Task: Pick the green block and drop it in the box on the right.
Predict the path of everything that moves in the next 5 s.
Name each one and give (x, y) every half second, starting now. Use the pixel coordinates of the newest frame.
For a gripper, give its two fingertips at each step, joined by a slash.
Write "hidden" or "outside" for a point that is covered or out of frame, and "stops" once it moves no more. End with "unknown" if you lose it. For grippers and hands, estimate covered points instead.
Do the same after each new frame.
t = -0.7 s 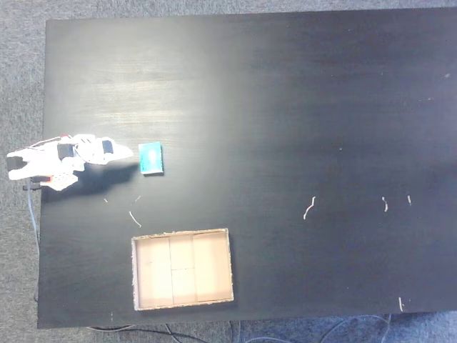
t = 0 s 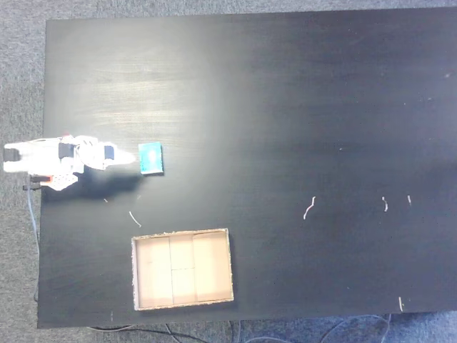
teal green block: (151, 158) (146, 189) (141, 219) (136, 250) (176, 277) (179, 278) (183, 280) stops
gripper: (136, 159)/(134, 160) (135, 165)/(112, 167) (146, 167)/(133, 167) (135, 257)/(130, 253) (173, 284)/(164, 280) (159, 178)/(142, 178) (139, 162)/(139, 162) (136, 153)/(136, 153) stops

